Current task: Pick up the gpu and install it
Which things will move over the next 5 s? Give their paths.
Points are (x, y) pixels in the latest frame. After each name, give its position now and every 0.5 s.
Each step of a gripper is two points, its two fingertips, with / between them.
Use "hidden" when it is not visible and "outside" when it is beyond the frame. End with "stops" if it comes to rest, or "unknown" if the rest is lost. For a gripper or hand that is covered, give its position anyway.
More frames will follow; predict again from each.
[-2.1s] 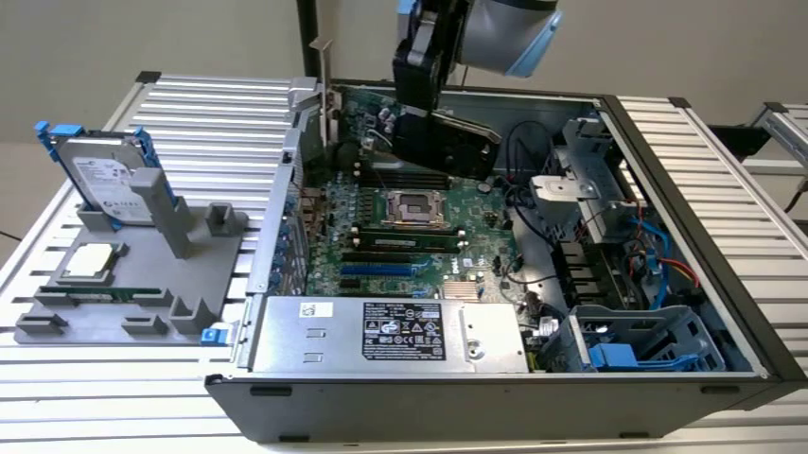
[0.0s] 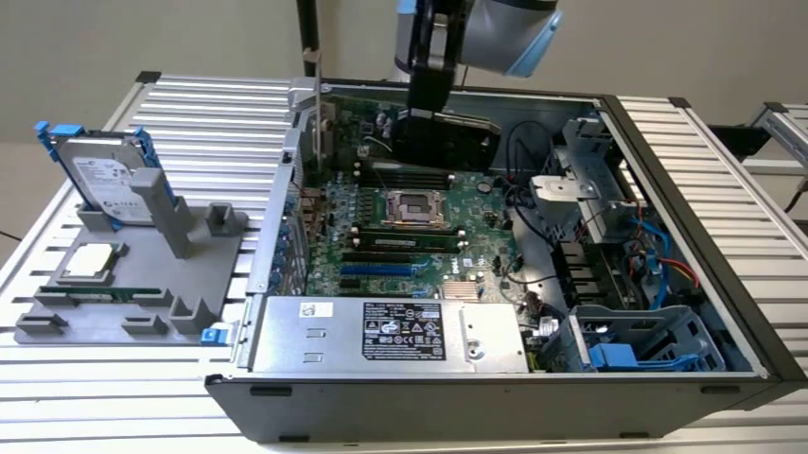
graphics card with black cooler: (403, 129) (403, 129) (403, 129) (403, 129) (403, 130) (403, 132) (403, 136) (403, 143) (404, 149) (404, 155) (405, 161)
gripper: (418, 126)/(418, 126) (417, 126)/(417, 126) (417, 126)/(417, 126) (417, 127)/(417, 127) (417, 127)/(417, 127) (417, 128)/(417, 128) (417, 133)/(417, 133) (417, 140)/(417, 140) (417, 147)/(417, 147) (417, 153)/(417, 153) (418, 158)/(418, 158)

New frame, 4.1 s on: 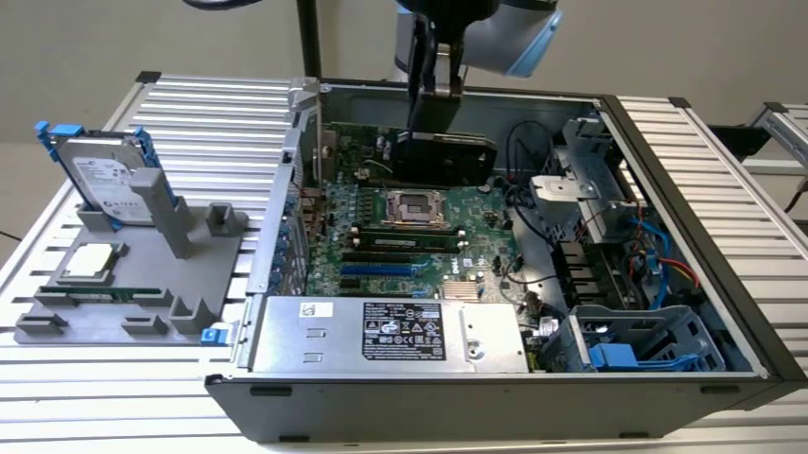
graphics card with black cooler: (404, 150) (405, 156) (405, 163) (406, 165) (406, 167) (407, 169) (407, 173) (408, 178) (408, 179) stops
gripper: (417, 148)/(417, 148) (417, 154)/(417, 154) (418, 159)/(418, 159) (418, 161)/(418, 161) (418, 162)/(418, 162) (419, 165)/(419, 165) (420, 169)/(420, 169) (420, 174)/(420, 174) stops

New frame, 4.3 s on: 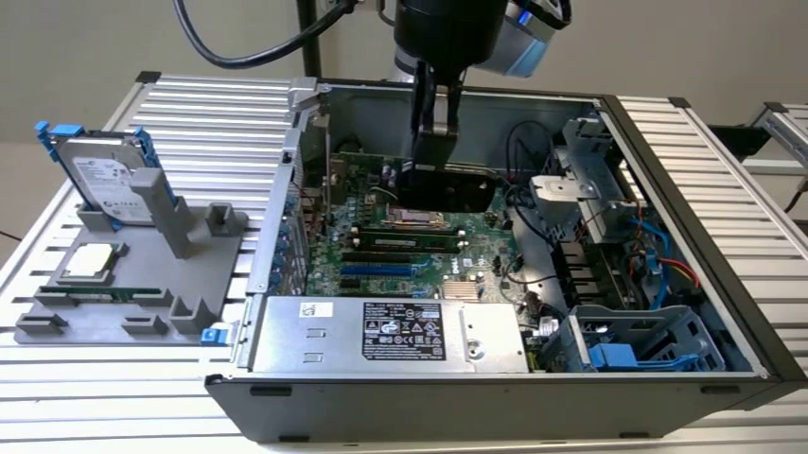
graphics card with black cooler: (408, 180) (408, 183) (408, 186) (408, 189) (408, 192) (408, 193) (408, 193) (408, 198) (408, 201) stops
gripper: (420, 176)/(420, 176) (420, 178)/(420, 178) (419, 182)/(419, 182) (419, 186)/(419, 186) (419, 188)/(419, 188) (419, 189)/(419, 189) (419, 189)/(419, 189) (418, 193)/(418, 193) (417, 198)/(417, 198) stops

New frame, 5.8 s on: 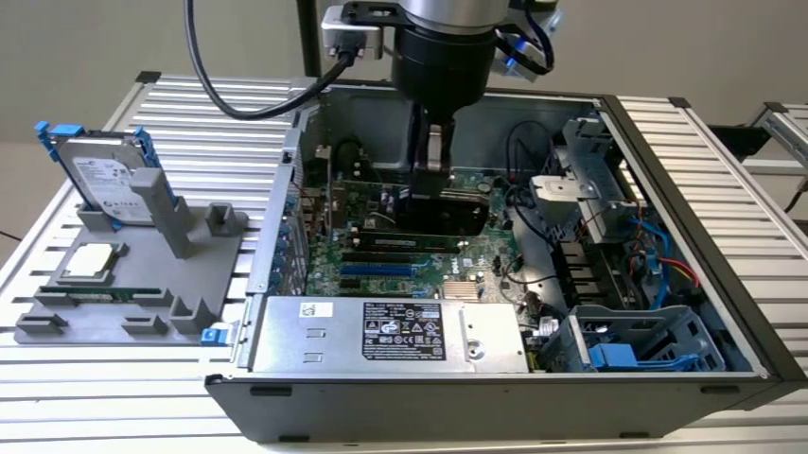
graphics card with black cooler: (407, 207) (405, 212) (402, 217) (400, 222) (399, 226) (396, 229) (394, 231) (392, 234) (389, 235) (386, 237) (383, 239)
gripper: (417, 203)/(417, 203) (416, 208)/(416, 208) (414, 214)/(414, 214) (412, 219)/(412, 219) (410, 223)/(410, 223) (409, 225)/(409, 225) (408, 226)/(408, 226) (404, 230)/(404, 230) (400, 235)/(400, 235) stops

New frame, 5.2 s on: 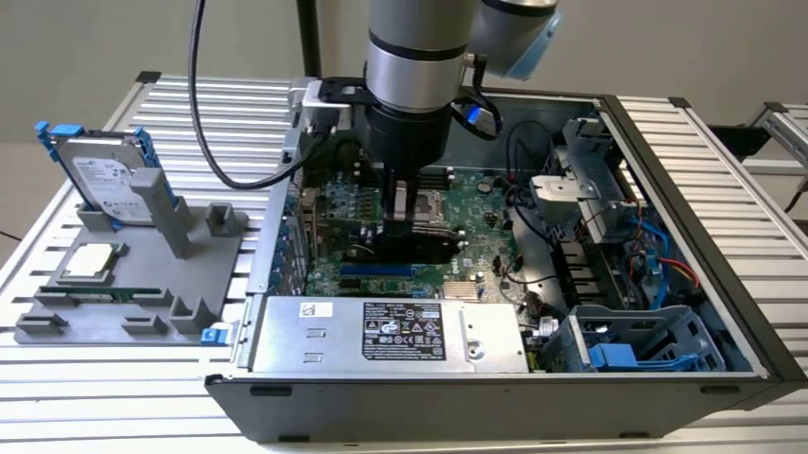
graphics card with black cooler: (381, 240) (377, 242) (374, 245) (371, 247) (370, 248) stops
gripper: (392, 237)/(392, 237) (386, 239)/(386, 239) (385, 242)/(385, 242) (383, 245)/(383, 245) stops

